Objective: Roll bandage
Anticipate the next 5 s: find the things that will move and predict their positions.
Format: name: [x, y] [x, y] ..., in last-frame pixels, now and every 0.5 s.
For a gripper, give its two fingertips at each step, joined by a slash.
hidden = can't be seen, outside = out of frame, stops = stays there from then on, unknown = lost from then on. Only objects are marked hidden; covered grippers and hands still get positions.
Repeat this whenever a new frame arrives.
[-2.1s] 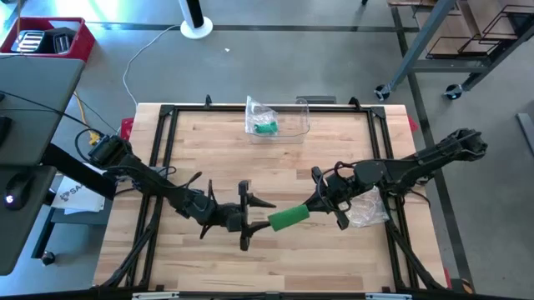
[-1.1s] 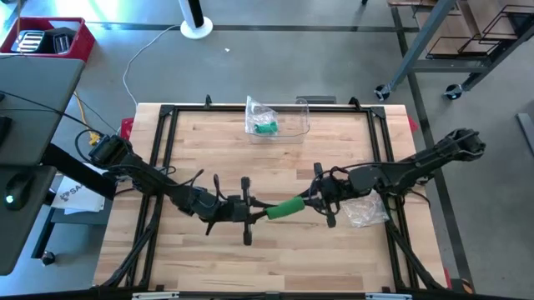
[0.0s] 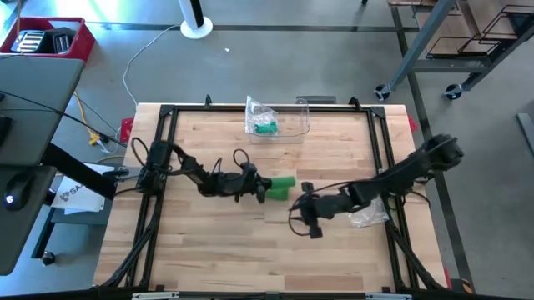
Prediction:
green bandage roll: [279, 186] [278, 184] [276, 185] [275, 188] [279, 197] [282, 207] [282, 212] [283, 216] [280, 208] [277, 196] [276, 194]
robot's left gripper: [276, 183]/[276, 183] [275, 180]/[275, 180] [275, 180]/[275, 180] [267, 178]/[267, 179] [273, 194]/[273, 195] [274, 207]/[274, 208] [278, 210]/[278, 211] [278, 212]/[278, 213] [276, 207]/[276, 210] [276, 183]/[276, 192] [265, 172]/[267, 184]
robot's right gripper: [291, 219]/[290, 212] [278, 200]/[278, 194] [277, 199]/[277, 199] [280, 207]/[280, 207] [281, 193]/[281, 193] [281, 197]/[281, 197] [281, 203]/[281, 199] [285, 202]/[284, 193] [280, 209]/[280, 201] [278, 200]/[279, 193] [275, 187]/[276, 181]

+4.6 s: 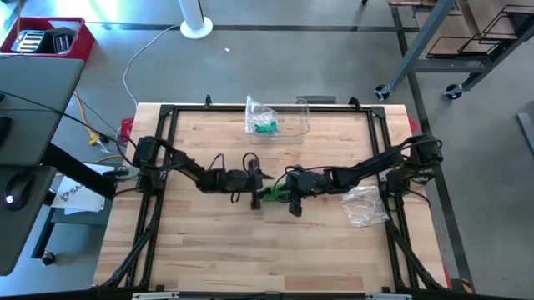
clear plastic bag: [365, 206] [365, 206] [365, 206] [365, 206] [365, 206] [353, 206] [334, 207] [315, 208] [304, 235] stops
robot's left gripper: [274, 179]/[275, 189] [265, 171]/[266, 183] [255, 164]/[258, 176] [265, 181]/[267, 193] [263, 174]/[265, 187] [262, 184]/[265, 198] [266, 193]/[268, 207] [266, 199]/[267, 215] [268, 209]/[264, 227] [274, 215]/[270, 233] [280, 224]/[275, 242]
robot's right gripper: [277, 197]/[278, 190] [274, 187]/[276, 181] [273, 195]/[274, 188] [274, 208]/[274, 201] [286, 199]/[287, 191] [344, 209]/[348, 203] [347, 211]/[348, 209] [310, 216]/[310, 216] [324, 245]/[324, 245] [328, 243]/[328, 243] [325, 240]/[325, 240]

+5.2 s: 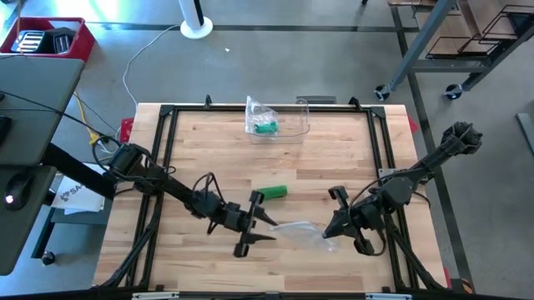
clear plastic bag: [304, 234] [300, 217] [280, 202] [281, 204] [283, 207] [289, 213] stops
robot's left gripper: [279, 227]/[276, 239] [280, 212]/[280, 213] [268, 196]/[268, 197] [274, 204]/[274, 204] [272, 209]/[272, 213] [279, 208]/[280, 213] stops
robot's right gripper: [324, 237]/[324, 237] [310, 213]/[310, 213] [296, 206]/[296, 198] [276, 209]/[276, 201] [285, 207]/[285, 207] [287, 211]/[287, 211] [287, 211]/[287, 211] [287, 213]/[287, 205] [279, 213]/[278, 210] [286, 212]/[286, 212] [304, 210]/[304, 210]

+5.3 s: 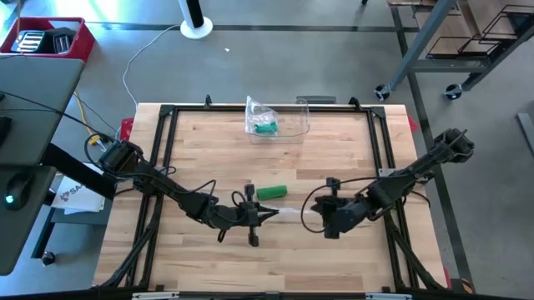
clear plastic bag: [293, 214] [293, 214] [292, 213] [293, 216] [291, 217] [290, 218] [290, 218] [290, 215] [283, 205] [276, 193] [277, 191]
robot's left gripper: [278, 211]/[278, 211] [278, 212]/[278, 212] [278, 212]/[278, 212] [278, 212]/[278, 212] [278, 212]/[278, 212] [279, 213]/[279, 213] [279, 213]/[279, 213] [279, 215]/[279, 215] [278, 213]/[278, 215] [267, 193]/[268, 201] [279, 193]/[279, 202]
robot's right gripper: [312, 208]/[312, 208] [294, 213]/[294, 207] [303, 210]/[303, 208] [298, 216]/[298, 209] [294, 211]/[294, 205] [293, 212]/[293, 207] [292, 213]/[291, 208] [290, 210]/[290, 205] [294, 217]/[294, 217] [293, 217]/[293, 216] [286, 208]/[286, 208]

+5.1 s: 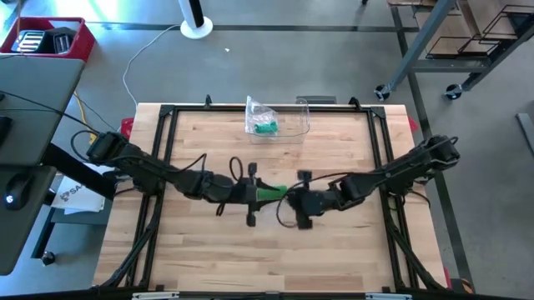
clear plastic bag: [277, 190] [271, 182] [270, 184] [268, 184] [268, 184] [268, 186] [270, 189] [271, 189] [271, 188] [269, 190] [268, 193]
robot's left gripper: [280, 192]/[280, 201] [278, 173]/[280, 185] [270, 180]/[271, 192] [269, 182]/[269, 188] [265, 185]/[265, 185] [264, 180]/[264, 180] [266, 185]/[266, 185] [267, 181]/[267, 181] [267, 183]/[267, 183] [268, 186]/[268, 186] [268, 184]/[270, 187]
robot's right gripper: [284, 203]/[284, 203] [279, 185]/[279, 185] [273, 185]/[273, 185] [272, 186]/[272, 186] [270, 187]/[270, 187] [272, 203]/[270, 193] [269, 199]/[268, 190] [272, 205]/[270, 199] [268, 198]/[267, 193] [270, 189]/[270, 183] [272, 195]/[272, 195]

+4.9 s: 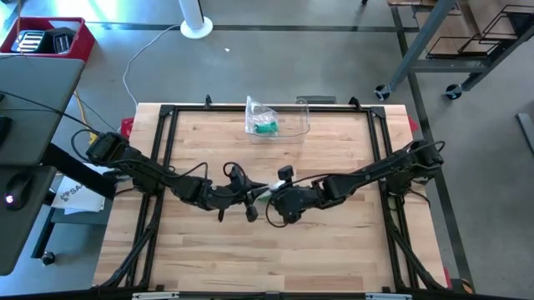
clear plastic bag: [269, 193] [266, 194] [263, 196] [260, 197] [257, 192] [254, 188] [253, 185] [252, 181] [251, 178] [260, 176] [262, 171]
robot's left gripper: [268, 185]/[269, 186] [270, 182]/[271, 190] [261, 181]/[261, 182] [263, 189]/[263, 191] [256, 164]/[256, 164] [248, 170]/[248, 170] [241, 176]/[241, 176] [239, 176]/[239, 176] [241, 177]/[241, 177] [255, 184]/[255, 184] [262, 184]/[262, 184]
robot's right gripper: [271, 193]/[271, 192] [270, 193]/[270, 193] [268, 189]/[268, 189] [263, 189]/[263, 189] [266, 192]/[266, 192] [253, 184]/[253, 183] [274, 195]/[270, 184] [279, 198]/[276, 187] [280, 201]/[280, 199] [281, 194]/[281, 193] [284, 193]/[284, 192]

